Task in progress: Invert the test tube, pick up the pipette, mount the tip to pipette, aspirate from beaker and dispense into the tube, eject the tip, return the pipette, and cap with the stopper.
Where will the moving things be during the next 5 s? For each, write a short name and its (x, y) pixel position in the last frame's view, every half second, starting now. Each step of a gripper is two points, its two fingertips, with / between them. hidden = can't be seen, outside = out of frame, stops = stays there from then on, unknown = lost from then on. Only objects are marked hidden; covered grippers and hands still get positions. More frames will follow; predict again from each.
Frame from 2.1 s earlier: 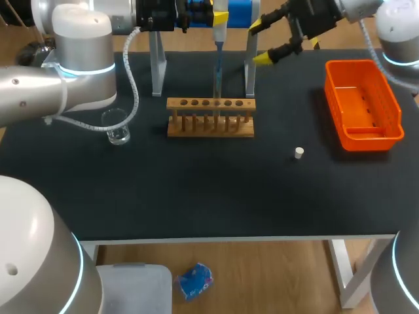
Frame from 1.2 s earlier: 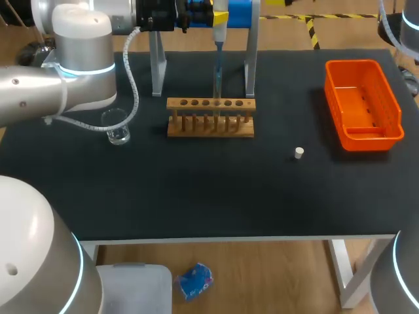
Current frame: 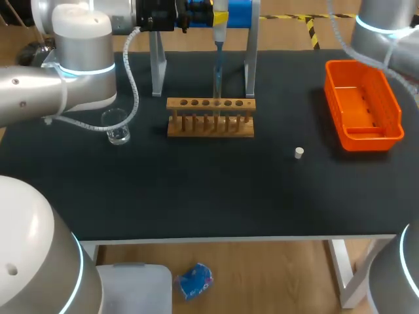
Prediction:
robot's right gripper: outside outside outside outside outside outside outside outside outside outside (284, 33)/(271, 10)

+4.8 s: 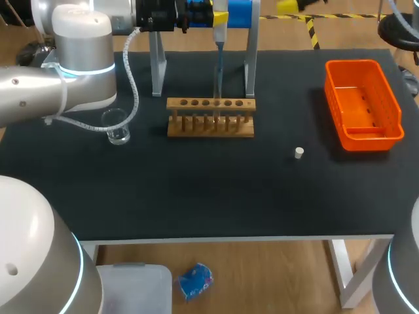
white and blue pipette: (220, 24) (220, 24) (220, 24) (220, 24) (220, 24) (220, 24) (220, 23) (220, 21) (221, 19) (223, 16) (227, 13)
translucent pipette tip: (219, 84) (219, 84) (219, 84) (219, 84) (219, 84) (219, 84) (219, 82) (219, 79) (219, 75) (221, 69) (223, 61)
robot's left gripper: (226, 9)/(228, 14) (226, 9)/(228, 14) (226, 9)/(228, 14) (226, 9)/(228, 14) (226, 9)/(228, 14) (226, 9)/(228, 14) (226, 9)/(228, 14) (226, 8)/(228, 13) (226, 2)/(228, 8) outside outside
robot's right gripper: (273, 10)/outside (289, 40)/(276, 17) (288, 42)/(277, 18) (304, 62)/(294, 36) (288, 95)/(284, 67) (271, 93)/(267, 68) (260, 92)/(255, 68) stops

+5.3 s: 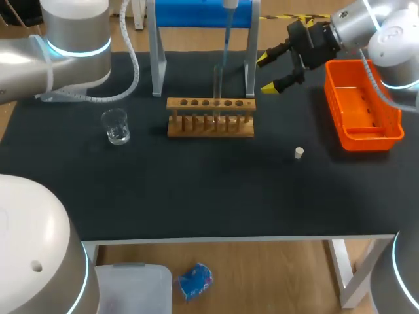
white and blue pipette: (229, 11) (242, 26) (249, 34) (250, 41) (249, 52) (249, 64) (248, 71) stops
translucent pipette tip: (225, 56) (233, 82) (238, 97) (240, 104) (241, 114) (242, 125) (242, 132) stops
robot's left gripper: outside outside/(254, 6) (257, 24)/(260, 32) (258, 32)/(260, 39) (256, 59)/(259, 67) (254, 64)/(257, 71) stops
robot's right gripper: (260, 91)/(256, 68) (260, 91)/(256, 68) (260, 91)/(256, 68) (260, 94)/(255, 71) (276, 105)/(266, 82) (281, 115)/(268, 92) (279, 115)/(266, 92) (267, 112)/(253, 88) (255, 106)/(242, 81) (247, 103)/(234, 77) (242, 101)/(230, 77)

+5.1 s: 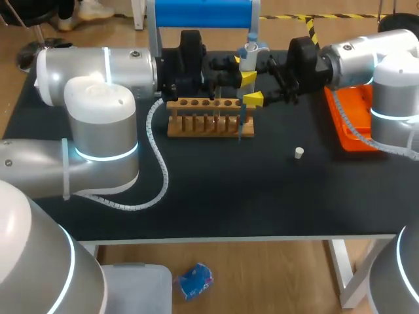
white and blue pipette: (247, 72) (248, 72) (248, 73) (248, 73) (249, 73) (261, 70) (292, 60) (324, 51) (357, 43) (393, 37) (393, 36)
translucent pipette tip: (240, 133) (241, 134) (239, 135) (239, 136) (241, 136) (253, 132) (279, 121) (305, 110) (334, 100) (367, 92) (367, 92)
robot's left gripper: (253, 66)/(256, 73) (253, 66)/(256, 73) (254, 67)/(257, 74) (254, 67)/(257, 74) (254, 67)/(257, 74) (246, 54)/(256, 73) (240, 50)/(255, 74) stops
robot's right gripper: (240, 99)/(231, 79) (237, 93)/(232, 83) (236, 93)/(233, 85) (236, 93)/(233, 85) (237, 93)/(234, 85) (238, 94)/(235, 86) (261, 87)/(257, 79) (300, 71)/(298, 64) (345, 51)/(344, 44) (377, 48)/(376, 41) (378, 48)/(377, 41)

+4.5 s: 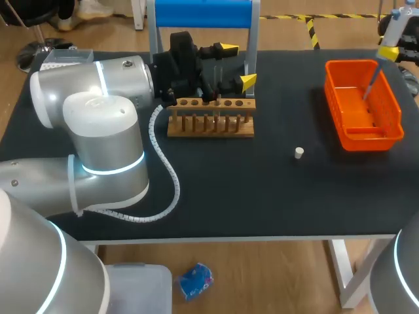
robot's left gripper: (240, 50)/(255, 75) (240, 50)/(255, 75) (239, 49)/(255, 74) (251, 36)/(269, 61) (270, 13)/(292, 37) outside/(332, 21) outside/(344, 15) outside/(372, 1) outside outside outside

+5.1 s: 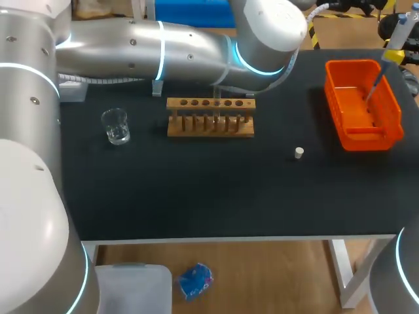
translucent pipette tip: (370, 95) (370, 95) (370, 95) (370, 95) (371, 95) (371, 96) (371, 97) (369, 101) (355, 120) (354, 123) (354, 123)
robot's left gripper: outside outside/(406, 0) (408, 7)/(408, 7) (408, 9)/(408, 9) (406, 10)/(406, 10) (406, 12)/(406, 12) (405, 14)/(405, 14) (405, 16)/(405, 16) (404, 19)/(404, 19) (403, 1)/(403, 1) outside

